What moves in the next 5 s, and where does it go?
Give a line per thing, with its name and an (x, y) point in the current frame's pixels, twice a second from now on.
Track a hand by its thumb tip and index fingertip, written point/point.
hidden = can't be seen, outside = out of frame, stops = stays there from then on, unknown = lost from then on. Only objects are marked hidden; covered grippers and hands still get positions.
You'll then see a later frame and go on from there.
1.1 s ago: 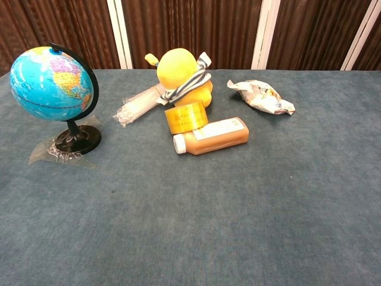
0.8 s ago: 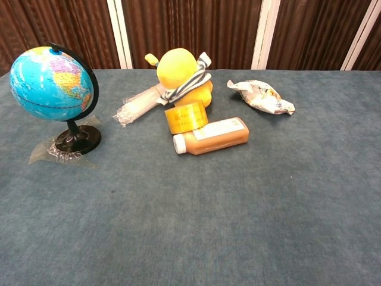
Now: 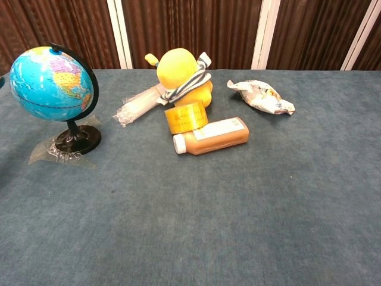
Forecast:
black robot hand: (3, 79)/(0, 39) (24, 78)/(7, 30) (22, 77)/(5, 33) (15, 76)/(0, 37) (14, 74)/(1, 38) (14, 74)/(1, 38) (4, 71)/(0, 39) outside (15, 69)/(6, 36) (32, 82)/(14, 31) (27, 80)/(10, 31)

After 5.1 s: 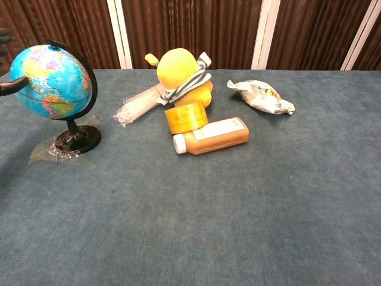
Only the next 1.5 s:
black robot hand: (27, 80)/(10, 32) (19, 76)/(1, 35) (15, 70)/(2, 34) (17, 64)/(10, 32)

